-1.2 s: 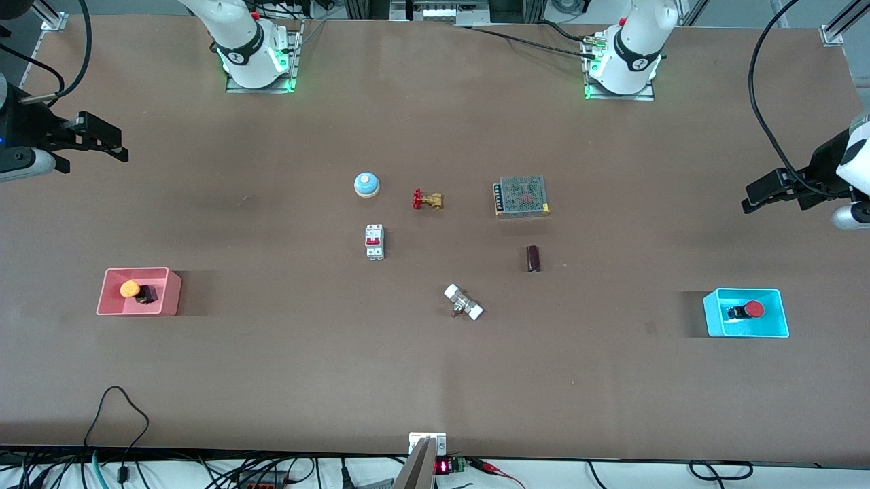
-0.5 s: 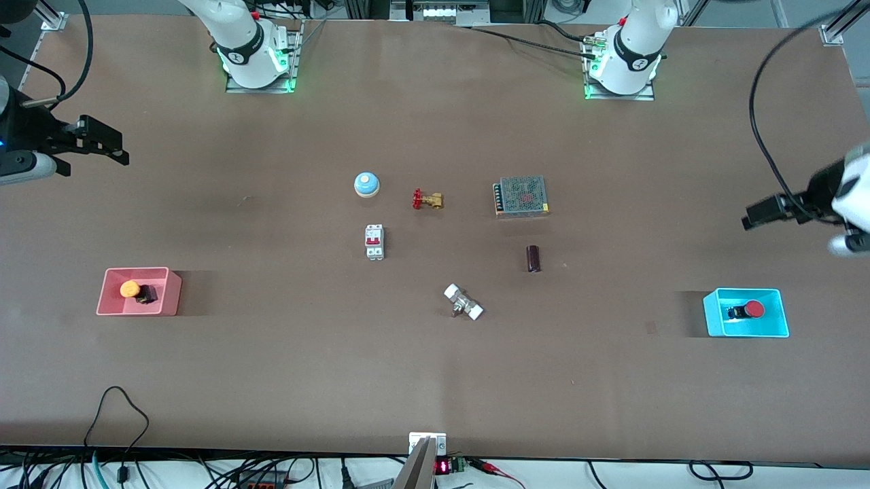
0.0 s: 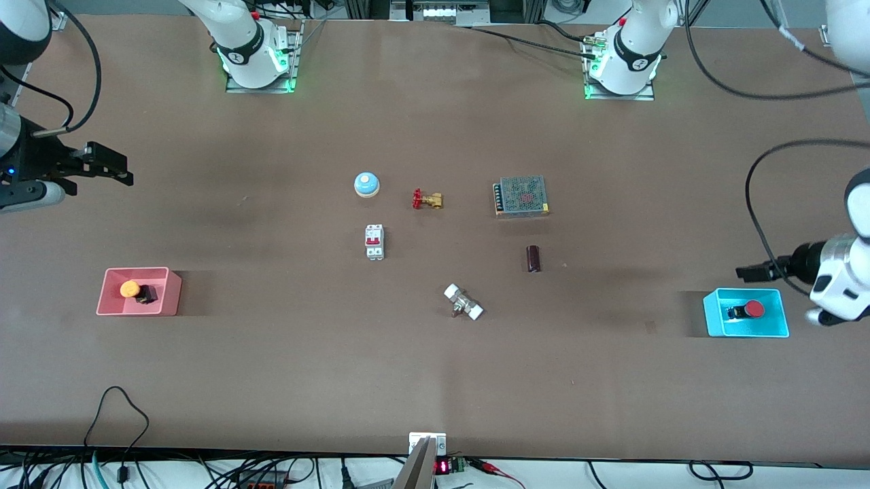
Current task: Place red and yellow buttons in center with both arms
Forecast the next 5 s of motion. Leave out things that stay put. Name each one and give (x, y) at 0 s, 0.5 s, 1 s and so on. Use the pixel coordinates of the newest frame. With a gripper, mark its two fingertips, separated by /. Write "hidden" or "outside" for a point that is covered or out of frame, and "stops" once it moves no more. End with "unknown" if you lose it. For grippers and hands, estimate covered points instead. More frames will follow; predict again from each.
red push button: (746, 310) (746, 310) (746, 310) (746, 310) (746, 310) (744, 306) (734, 288) (724, 270) (703, 260) (674, 253) (654, 249)
robot's left gripper: (739, 272)/(777, 262) (753, 309)/(790, 300) (747, 313)/(784, 308) (738, 315)/(775, 312) (729, 311)/(765, 312) (734, 311)/(754, 313) (743, 315)/(759, 316) (746, 287)/(764, 289) (670, 252)/(686, 253) (653, 253)/(668, 255) (644, 249)/(660, 250)
robot's right gripper: (77, 190)/(129, 181) (78, 213)/(126, 204) (99, 260)/(144, 253) (89, 291)/(135, 285) (98, 294)/(141, 288) (106, 292)/(147, 286) (106, 291)/(147, 286) (109, 292)/(149, 287) (110, 291)/(148, 286) (120, 292)/(146, 289) (127, 292)/(144, 290)

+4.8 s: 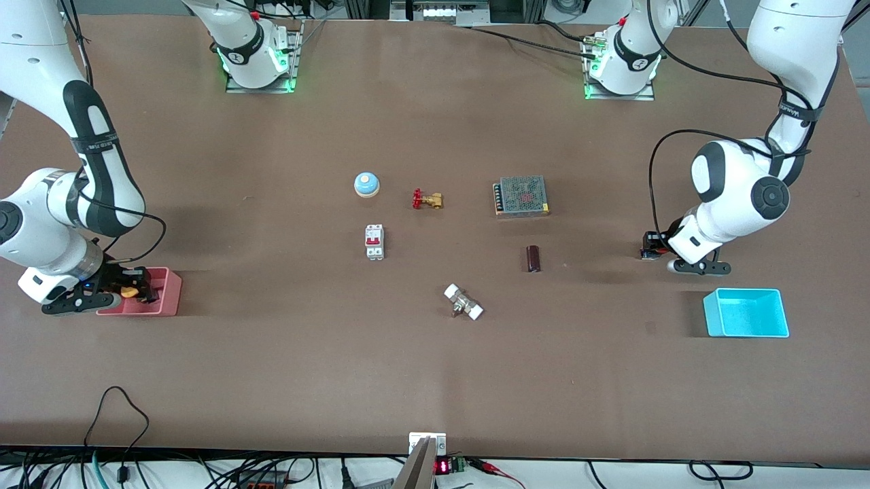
yellow push button: (137, 291) (137, 291) (119, 270) (218, 266) (267, 271) (275, 273) stops
robot's left gripper: (645, 250)/(659, 250) (648, 257)/(679, 258) (699, 271)/(741, 274) (755, 258)/(803, 259) (736, 248)/(786, 251) (733, 245)/(783, 247) (743, 246)/(792, 245) (740, 247)/(789, 245) (732, 246)/(782, 245) (729, 246)/(779, 245) (736, 241)/(787, 239)
robot's right gripper: (125, 292)/(144, 289) (127, 292)/(143, 290) (111, 269)/(128, 266) (207, 260)/(224, 258) (263, 271)/(278, 270) (261, 273)/(276, 271) (265, 274)/(280, 273) (259, 276)/(287, 272) (201, 253)/(247, 250) (85, 190)/(138, 195) (92, 189)/(145, 193)

